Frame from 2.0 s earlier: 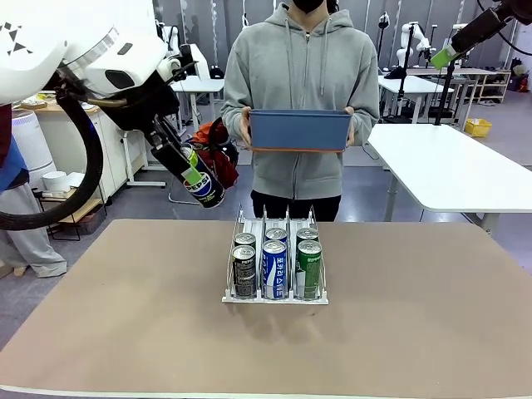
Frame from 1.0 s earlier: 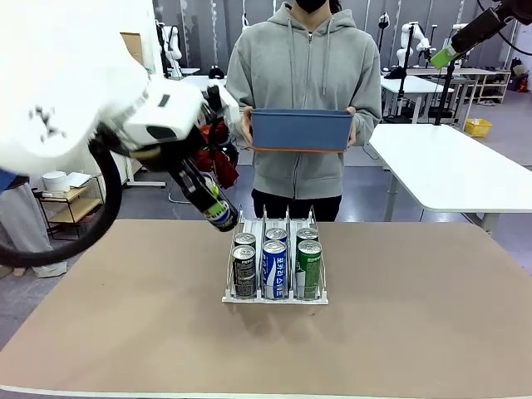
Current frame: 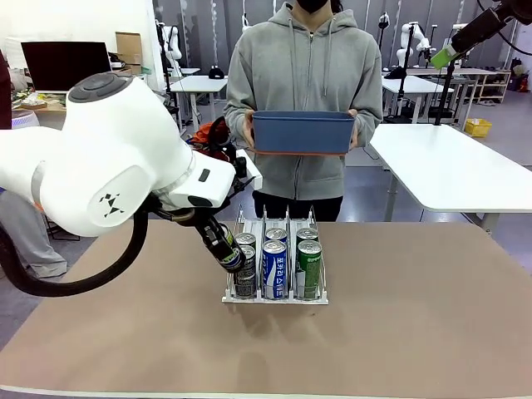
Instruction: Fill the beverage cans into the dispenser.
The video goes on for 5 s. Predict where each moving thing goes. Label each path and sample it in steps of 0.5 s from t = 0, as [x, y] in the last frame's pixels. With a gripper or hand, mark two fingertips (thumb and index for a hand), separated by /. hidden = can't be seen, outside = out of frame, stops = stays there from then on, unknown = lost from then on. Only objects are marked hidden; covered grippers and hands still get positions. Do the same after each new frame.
black Pepsi can: [226, 247] [228, 254] [232, 261] [237, 268] [237, 268] [237, 266] [237, 265] [238, 266] [239, 268] stops
black soda can: [244, 272] [244, 272] [244, 272] [244, 272] [245, 271] [245, 270] [246, 266] [247, 262] [247, 260] stops
black soda can: [245, 258] [245, 258] [245, 258] [245, 258] [245, 257] [245, 257] [246, 253] [246, 250] [247, 247] stops
robot's left gripper: [229, 254]/[219, 234] [230, 261]/[221, 241] [235, 272]/[227, 251] [241, 274]/[234, 253] [243, 275]/[236, 254] [242, 271]/[235, 251] [240, 273]/[233, 254] [243, 266]/[235, 248] [244, 260]/[235, 244] [245, 271]/[237, 256] [248, 273]/[239, 258]

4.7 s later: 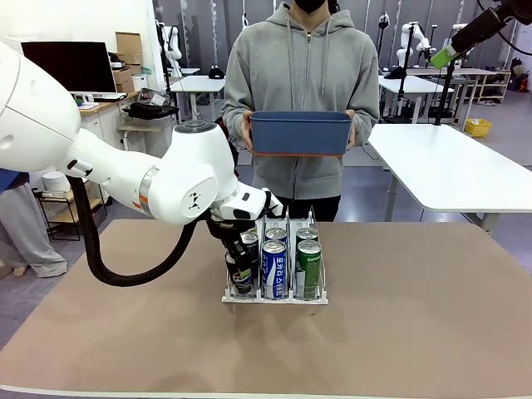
hand on the left: [250, 112]/[251, 146] [250, 112]/[251, 146] [249, 112]/[250, 146] [249, 113]/[250, 147] [249, 113]/[250, 147] [250, 112]/[250, 146] [250, 112]/[251, 146] [250, 110]/[250, 144] [271, 110]/[267, 126] [283, 113]/[276, 117] [270, 112]/[263, 120]
robot's left gripper: [244, 273]/[236, 257] [248, 273]/[239, 258] [249, 273]/[239, 256] [251, 259]/[235, 234] [249, 259]/[232, 233] [250, 259]/[234, 233] [249, 246]/[231, 222] [208, 176]/[195, 156] [171, 88]/[159, 70] [162, 65]/[150, 48] [162, 65]/[150, 48]

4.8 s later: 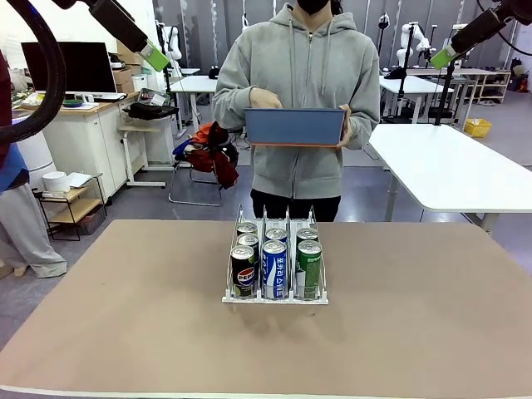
blue and white can: hidden hidden hidden [196, 102] [204, 106] [207, 109] [205, 112] [201, 116] stops
hand on the left: [281, 115]/[274, 120] [254, 107]/[246, 120] [228, 99]/[219, 120] [213, 97]/[204, 124] [217, 100]/[211, 129] [223, 102]/[216, 131] [221, 104]/[214, 134] [216, 108]/[210, 138] stops
hand on the right: [341, 106]/[339, 145] [343, 104]/[343, 143] [345, 103]/[347, 140] [345, 103]/[350, 140] [344, 108]/[348, 144] [348, 110]/[352, 145] [348, 113]/[351, 149] [342, 115]/[345, 152] stops
robot's left gripper: [162, 65]/[150, 48] [162, 65]/[150, 48] [162, 65]/[150, 48] [162, 65]/[150, 48] [162, 65]/[150, 48] [162, 65]/[150, 48] [162, 65]/[150, 48] [163, 66]/[151, 49] [181, 91]/[166, 72] [190, 96]/[176, 78] [192, 98]/[179, 79]

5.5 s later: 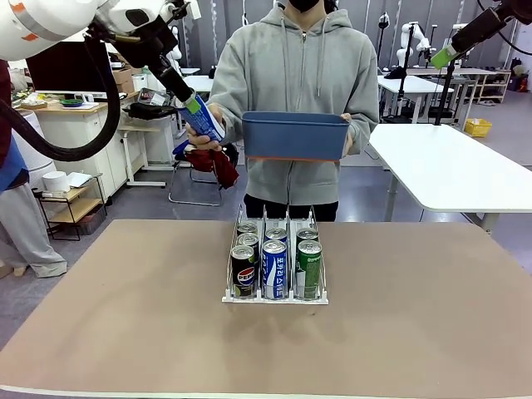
hand on the left: [215, 109]/[208, 140] [214, 109]/[206, 139] [214, 109]/[205, 138] [217, 109]/[209, 138] [216, 110]/[208, 140] [215, 111]/[208, 141] [215, 111]/[209, 142] [216, 107]/[195, 150] [216, 105]/[185, 160] [228, 109]/[229, 146] [243, 112]/[246, 141]
robot's left gripper: [196, 110]/[182, 93] [202, 115]/[188, 99] [203, 114]/[191, 101] [200, 114]/[192, 107] stops

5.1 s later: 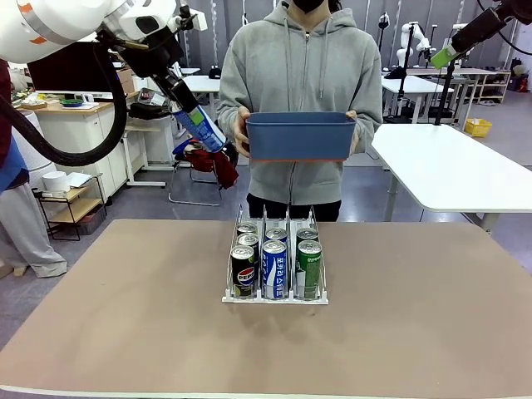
blue and white can: [199, 126] [207, 145] [214, 165] [221, 185] [238, 192] [254, 215] [257, 251] [261, 259] [264, 265] [269, 270] [272, 269]
robot's left gripper: [200, 120]/[190, 111] [211, 146]/[200, 138] [226, 181]/[215, 173] [225, 180]/[214, 172] [245, 186]/[229, 176] [264, 216]/[248, 199] [264, 256]/[255, 233] [267, 265]/[258, 244] [267, 270]/[259, 249] [277, 274]/[269, 253] [278, 271]/[270, 252]

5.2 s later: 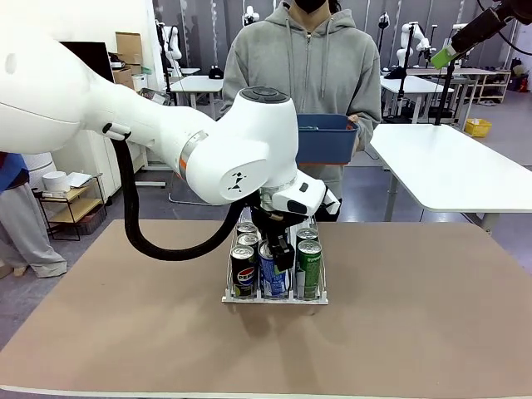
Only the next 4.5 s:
robot's left gripper: [280, 271]/[271, 252] [276, 268]/[267, 249] [276, 262]/[266, 245] [277, 268]/[267, 252] [281, 271]/[271, 256] [282, 271]/[271, 255] [284, 266]/[266, 241] [283, 251]/[263, 225] stops

